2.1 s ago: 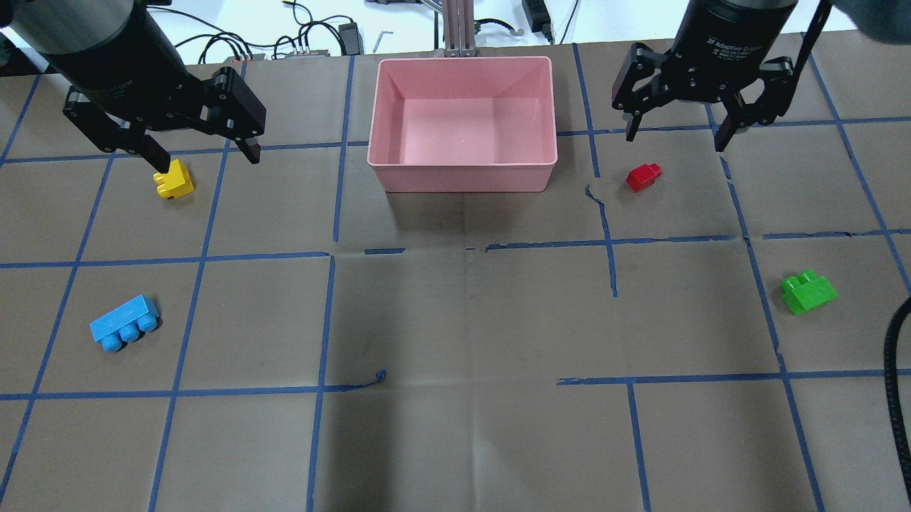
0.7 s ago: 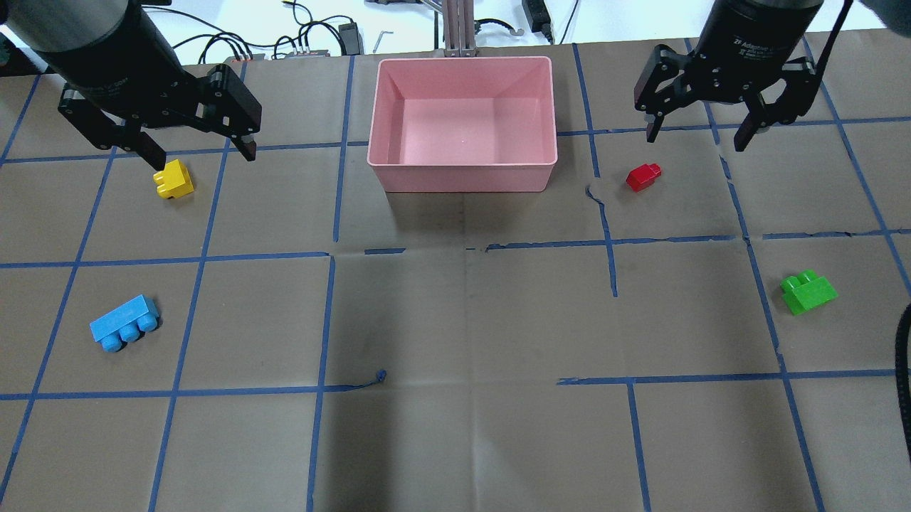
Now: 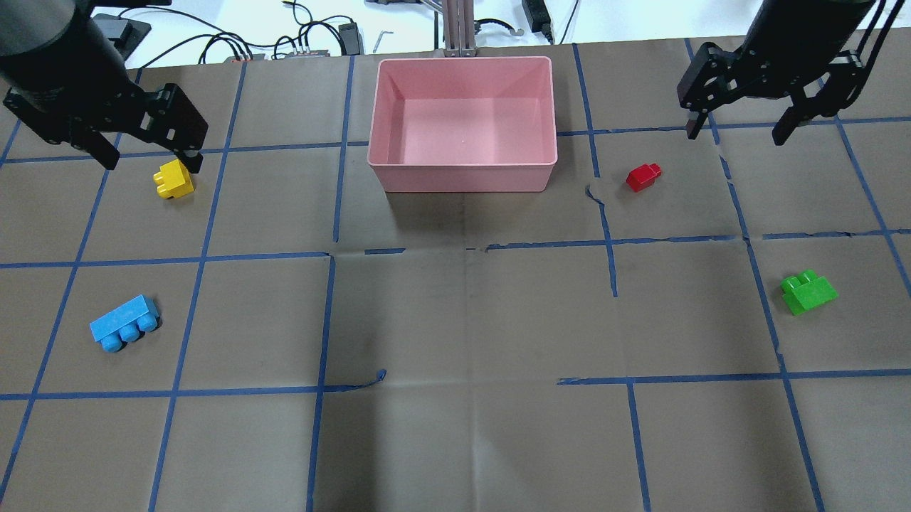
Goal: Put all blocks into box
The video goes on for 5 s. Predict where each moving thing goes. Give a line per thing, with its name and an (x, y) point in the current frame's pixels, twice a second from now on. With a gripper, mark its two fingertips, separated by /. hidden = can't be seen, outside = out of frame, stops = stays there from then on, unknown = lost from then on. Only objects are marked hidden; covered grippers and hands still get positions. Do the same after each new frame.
blue block: (124, 323) (124, 323) (124, 323) (124, 323) (124, 323) (124, 323) (124, 323) (124, 323) (123, 322) (123, 303) (151, 246)
green block: (807, 292) (807, 292) (807, 292) (807, 292) (807, 292) (807, 292) (807, 292) (807, 292) (807, 292) (813, 283) (838, 247)
robot's left gripper: (116, 166)/(197, 168) (45, 222)/(112, 227) (12, 248)/(67, 272) (58, 253)/(96, 279) (78, 267)/(104, 297) (97, 285)/(120, 317) (116, 299)/(138, 329) (124, 304)/(145, 334) (130, 310)/(146, 333) (124, 298)/(140, 318) (149, 235)/(172, 253)
robot's right gripper: (694, 135)/(773, 141) (787, 137)/(860, 133) (858, 160)/outside (832, 215)/(879, 194) (799, 275)/(842, 255) (789, 286)/(831, 266) (782, 294)/(823, 275) (777, 300)/(818, 282) (780, 298)/(814, 284) (785, 291)/(816, 279) (812, 249)/(849, 239)

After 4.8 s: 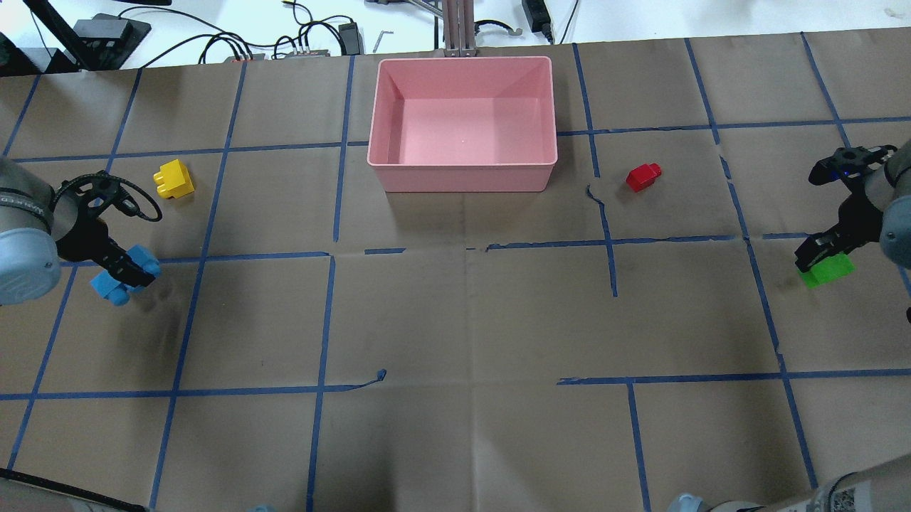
blue block: (125, 274) (210, 196) (313, 129) (394, 86) (422, 111) (436, 124) stops
green block: (824, 265) (851, 213) (832, 162) (777, 136) (764, 137) (734, 129) (652, 112) (537, 98) (498, 114) (480, 141) (481, 142)
robot's left gripper: (131, 262)/(151, 281) (206, 182)/(234, 194) (306, 110)/(339, 112) (389, 63)/(423, 57) (399, 65)/(448, 54) (336, 86)/(385, 86) (202, 133)/(251, 139) (155, 170)/(200, 154) (144, 179)/(185, 157) (139, 186)/(180, 165) (143, 190)/(184, 169)
robot's right gripper: (800, 267)/(834, 255) (827, 212)/(868, 204) (804, 152)/(853, 150) (736, 129)/(790, 130) (725, 132)/(780, 133) (715, 126)/(768, 128) (626, 104)/(672, 107) (513, 92)/(554, 94) (482, 107)/(518, 110) (476, 101)/(527, 105) (496, 83)/(551, 88)

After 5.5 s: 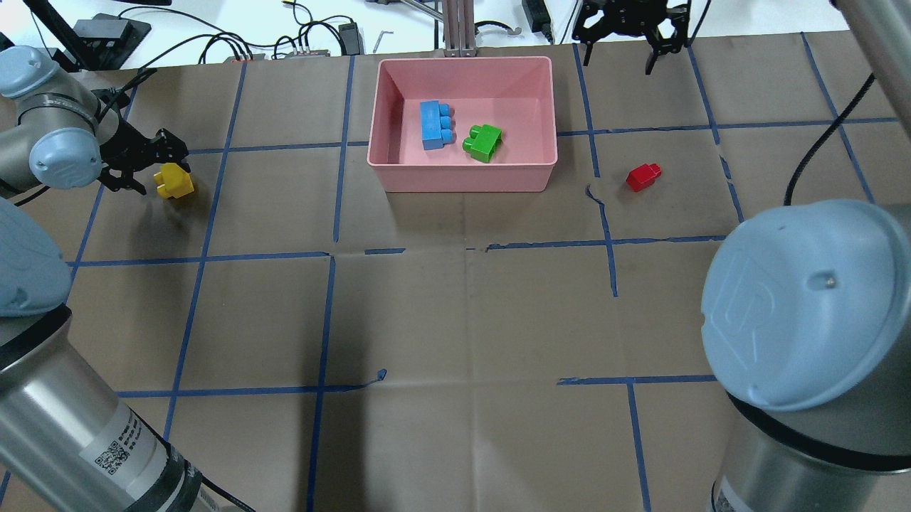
yellow block: (174, 179) (169, 183) (168, 176) (218, 120) (332, 77) (407, 70) (427, 108) (432, 147) (436, 161) stops
red block: (643, 176) (643, 176) (643, 176) (643, 176) (643, 176) (643, 176) (643, 176) (643, 177) (645, 168) (623, 141) (558, 113)
robot's left gripper: (145, 190)/(186, 169) (156, 191)/(184, 177) (154, 177)/(181, 163) (201, 131)/(228, 113) (320, 80)/(344, 55) (402, 90)/(424, 65) (409, 100)/(434, 72) (395, 97)/(434, 60) (344, 110)/(401, 91) (247, 151)/(315, 154) (218, 158)/(288, 165)
robot's right gripper: (588, 63)/(645, 72) (647, 69)/(702, 84) (655, 101)/(700, 125) (644, 133)/(680, 161) (640, 155)/(676, 182) (639, 165)/(672, 191) (640, 166)/(667, 189) (643, 170)/(660, 185) (645, 167)/(656, 177) (644, 114)/(656, 124) (579, 80)/(594, 88)

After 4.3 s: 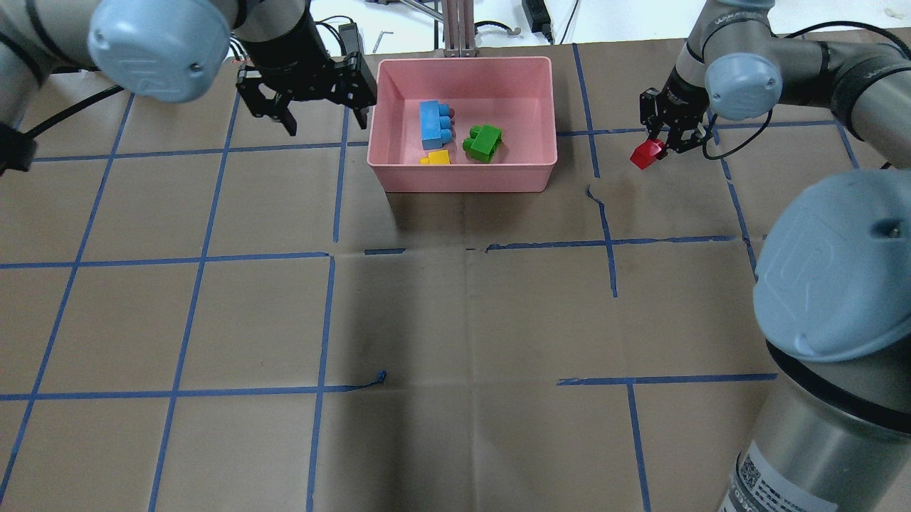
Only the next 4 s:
red block: (648, 152) (582, 124) (517, 96) (484, 107) (478, 123) (464, 118) stops
robot's left gripper: (282, 138)/(347, 135) (222, 157)/(291, 164) (214, 156)/(284, 163) (210, 158)/(282, 165) (210, 160)/(281, 168) (209, 173)/(281, 182) (205, 190)/(278, 196) (204, 190)/(280, 188) (205, 189)/(280, 185)
robot's right gripper: (649, 136)/(660, 146) (613, 88)/(627, 97) (519, 81)/(535, 88) (478, 93)/(495, 97) (477, 85)/(512, 90) (519, 77)/(571, 87) (576, 89)/(638, 94) (612, 114)/(687, 116) (627, 144)/(705, 147)

